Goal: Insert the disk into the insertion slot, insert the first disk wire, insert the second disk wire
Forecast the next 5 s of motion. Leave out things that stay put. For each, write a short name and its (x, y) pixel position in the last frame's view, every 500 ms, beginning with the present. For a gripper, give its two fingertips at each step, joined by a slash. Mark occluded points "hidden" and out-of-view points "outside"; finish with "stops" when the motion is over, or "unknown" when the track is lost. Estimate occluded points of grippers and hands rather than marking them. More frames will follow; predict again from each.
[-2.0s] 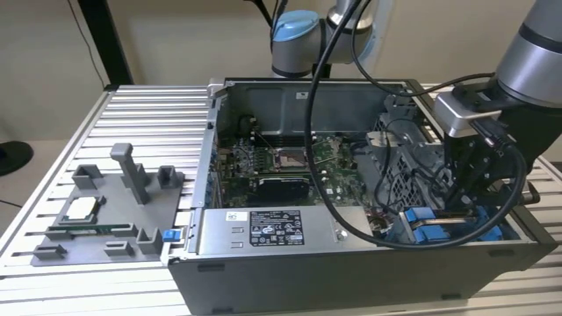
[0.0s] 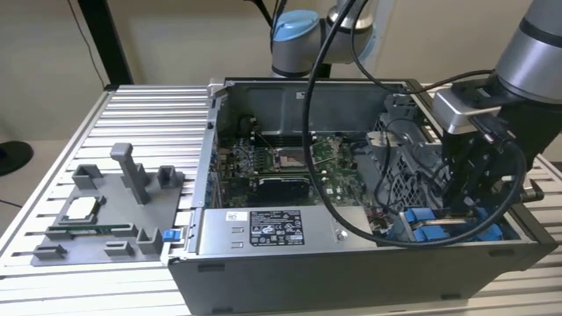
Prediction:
gripper: (438, 174)/(476, 225) (445, 163)/(486, 214) (446, 162)/(487, 213) (446, 161)/(488, 212) (452, 172)/(477, 203) (461, 190)/(461, 190) (460, 191)/(460, 191) (459, 195)/(459, 195) (458, 196)/(458, 196) stops

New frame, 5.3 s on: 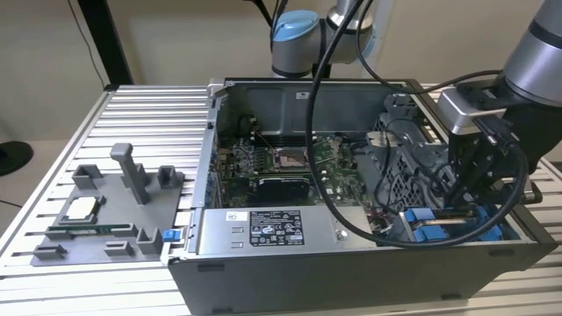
gripper: (457, 200)/(457, 200) (456, 201)/(456, 201) (456, 201)/(456, 201) (456, 203)/(456, 203) (457, 204)/(457, 204) (457, 204)/(457, 204) (456, 205)/(456, 205) (455, 206)/(455, 206) (454, 207)/(454, 207) (450, 178)/(483, 232) (451, 177)/(484, 231)

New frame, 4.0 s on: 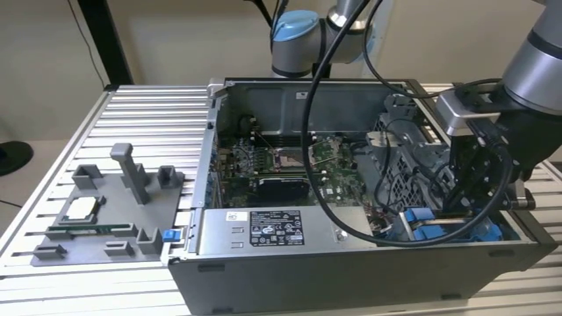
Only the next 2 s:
gripper: (454, 207)/(454, 207) (450, 178)/(483, 232) stops

